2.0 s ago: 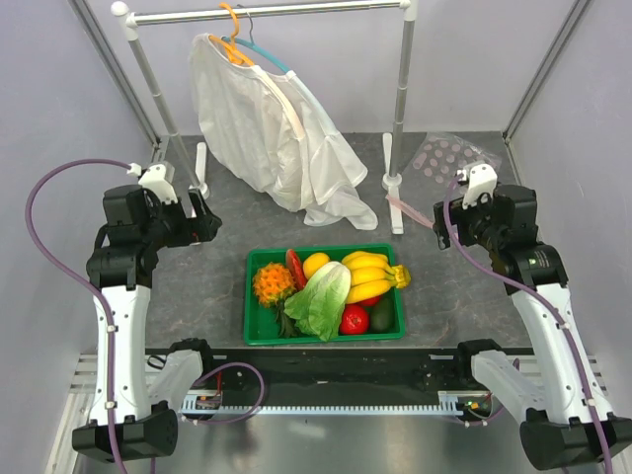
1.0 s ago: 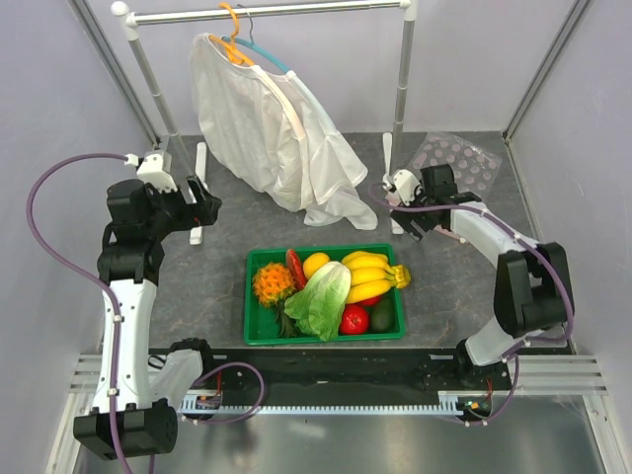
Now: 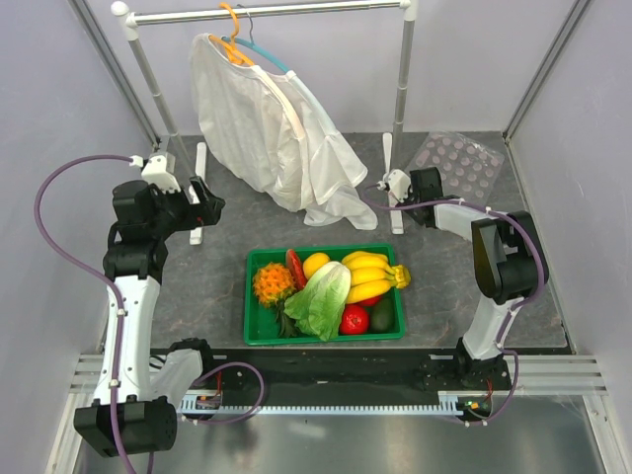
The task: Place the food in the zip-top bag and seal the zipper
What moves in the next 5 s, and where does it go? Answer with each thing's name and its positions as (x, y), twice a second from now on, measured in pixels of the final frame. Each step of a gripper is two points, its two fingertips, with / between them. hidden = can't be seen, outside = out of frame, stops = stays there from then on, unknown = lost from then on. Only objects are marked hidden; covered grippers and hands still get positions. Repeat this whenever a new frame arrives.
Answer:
clear zip-top bag with pink dots: (449, 181) (441, 191) (431, 203) (421, 227) (418, 230) (417, 237) (416, 235) (415, 231) (428, 234) (434, 259) (434, 260)
robot's left gripper: (190, 204)/(222, 200) (214, 205)/(243, 210) (307, 228)/(329, 244) (368, 229)/(393, 244) (378, 236)/(395, 243) (389, 235)/(400, 240) (399, 232)/(399, 232) (398, 232)/(398, 232) (371, 236)/(371, 236) (376, 248)/(389, 255) (307, 256)/(330, 276)
robot's right gripper: (424, 211)/(424, 211) (444, 198)/(444, 198) (431, 200)/(431, 200) (412, 226)/(412, 226) (411, 229)/(411, 229) (406, 235)/(406, 235) (405, 233)/(417, 233) (415, 231)/(416, 231) (444, 229)/(444, 229) (447, 246)/(447, 246) (434, 247)/(434, 247)

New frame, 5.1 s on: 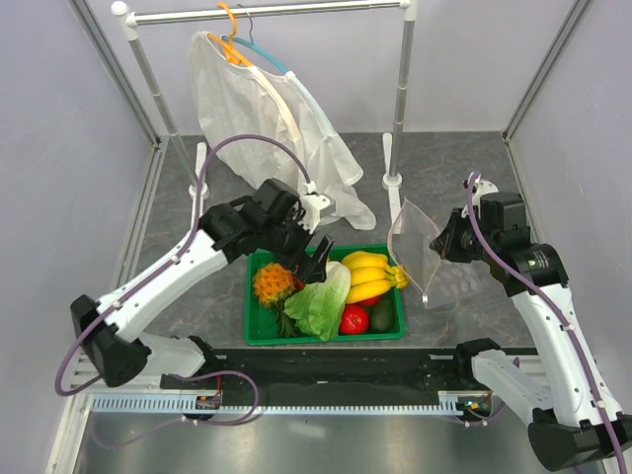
clear zip-top bag with pink dots: (434, 259) (436, 255) (436, 255) (437, 255) (442, 258) (439, 263) (436, 252) (444, 239) (454, 232) (462, 247) (460, 280)
green lettuce: (320, 301) (320, 301) (320, 301) (325, 299) (354, 293) (391, 288) (386, 292) (386, 281) (383, 270) stops
robot's left gripper: (302, 257)/(324, 278) (297, 288)/(320, 306) (307, 293)/(329, 314) (314, 302)/(316, 304) (342, 297)/(342, 297) (384, 287)/(384, 287) (371, 297)/(371, 297) (380, 283)/(380, 283) (374, 272)/(378, 275) (376, 266)/(379, 268) (378, 262)/(390, 264)
robot's right gripper: (433, 245)/(433, 245) (430, 240)/(430, 240) (430, 240)/(430, 240) (430, 241)/(430, 241) (426, 245)/(426, 245) (419, 254)/(419, 254) (424, 255)/(424, 255) (417, 256)/(417, 256) (410, 258)/(410, 258) (402, 270)/(402, 270) (393, 273)/(393, 273)

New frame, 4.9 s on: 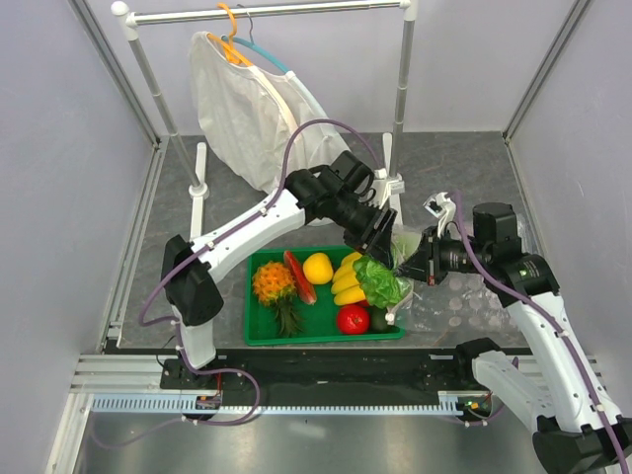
clear zip-top bag with pink dots: (462, 278) (453, 286) (450, 262) (452, 265) (449, 260) (449, 263) (452, 267) (453, 267) (453, 265) (432, 242) (436, 236)
green lettuce: (386, 271) (376, 277) (378, 251) (379, 240) (378, 235) (379, 236) (383, 239) (386, 242) (384, 243) (403, 229) (431, 235)
robot's left gripper: (380, 261)/(391, 266) (362, 255)/(379, 254) (320, 237)/(336, 244) (323, 249)/(331, 245) (344, 250)/(350, 247) (352, 249)/(357, 245) (354, 252)/(361, 244) (363, 257)/(368, 250) (371, 256)/(371, 256) (368, 236)/(368, 236) (401, 240)/(401, 240)
robot's right gripper: (394, 272)/(394, 272) (390, 266)/(390, 266) (399, 228)/(399, 228) (400, 221)/(400, 221) (400, 215)/(400, 215) (399, 215)/(399, 215) (397, 220)/(397, 220) (396, 221)/(396, 221) (395, 220)/(395, 220) (430, 210)/(430, 210) (465, 225)/(465, 225)

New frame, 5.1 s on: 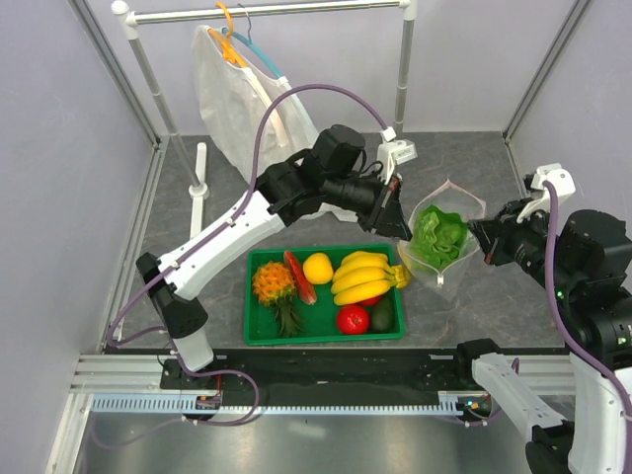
clear zip-top bag with pink dots: (440, 238) (477, 244) (435, 248) (434, 241) (433, 247) (432, 258) (429, 265) (431, 269) stops
green lettuce: (436, 239) (464, 232) (435, 251) (428, 253) (428, 261) (429, 272) (431, 275) (433, 279) (433, 284) stops
robot's left gripper: (412, 237)/(412, 237) (417, 241)/(417, 241) (416, 246)/(416, 246) (431, 227)/(431, 227) (421, 229)/(421, 229) (405, 247)/(405, 247) (367, 244)/(376, 260) (312, 263)/(309, 293) (333, 258)/(328, 290) (320, 257)/(321, 289) (321, 269)/(322, 297)
robot's right gripper: (472, 220)/(472, 220) (479, 201)/(479, 201) (470, 241)/(470, 241) (472, 226)/(472, 226) (467, 219)/(467, 219) (454, 238)/(454, 238) (456, 237)/(456, 237) (447, 247)/(447, 247) stops

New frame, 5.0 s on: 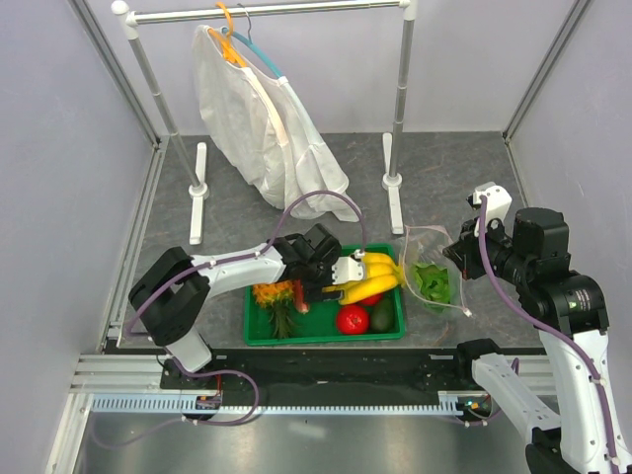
yellow lemon: (324, 278) (317, 272) (381, 224) (424, 255) (423, 283) (428, 285) stops
red tomato: (353, 320) (353, 320) (353, 320) (353, 320) (353, 320) (353, 320) (353, 320) (353, 320) (353, 320) (355, 320) (365, 310)
robot's left gripper: (321, 269)/(322, 297) (312, 258)/(315, 288) (388, 207)/(392, 247) (426, 245)/(433, 276) (377, 226)/(388, 256) (314, 283)/(311, 315) (318, 294)/(300, 320) (330, 298)/(311, 322) (360, 310)/(334, 333) (366, 315)/(340, 332) (366, 310)/(340, 327)

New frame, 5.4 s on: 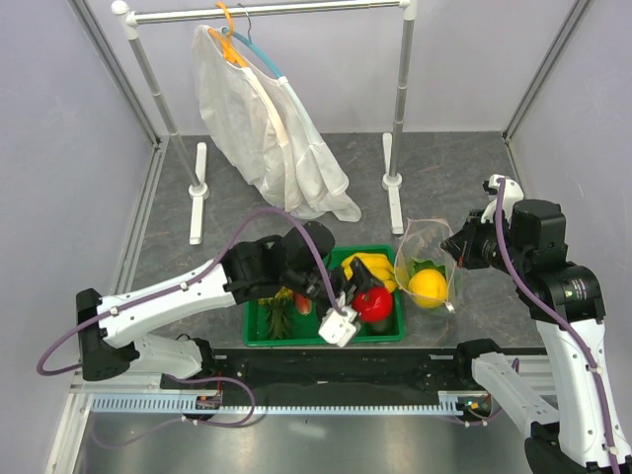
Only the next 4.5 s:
clear zip-top bag with pink dots: (428, 266) (428, 266) (426, 266) (426, 266) (431, 262) (448, 241) (438, 258) (425, 257) (421, 249) (422, 248)
green lettuce: (431, 281) (431, 282) (431, 283) (431, 283) (435, 278) (450, 257) (434, 278) (430, 276) stops
yellow lemon: (428, 287) (428, 289) (429, 290) (430, 291) (437, 285) (462, 258) (450, 278) (438, 265) (437, 257) (438, 255)
red tomato: (372, 303) (418, 269) (418, 260) (415, 258) (418, 256) (435, 239) (417, 263) (404, 247) stops
robot's left gripper: (382, 288)/(361, 317) (432, 249)/(424, 286) (415, 222)/(411, 263) (403, 279)/(385, 303) (401, 280)/(401, 280) (430, 246)/(430, 246) (430, 265)/(430, 265) (420, 237)/(420, 237) (413, 230)/(413, 230) (415, 229)/(415, 229)
robot's right gripper: (444, 243)/(444, 243) (444, 242)/(444, 242) (444, 242)/(444, 242) (444, 242)/(444, 242) (447, 242)/(447, 242) (485, 208)/(485, 208) (449, 231)/(449, 231) (424, 222)/(435, 218) (430, 231)/(464, 213) (430, 225)/(459, 212)

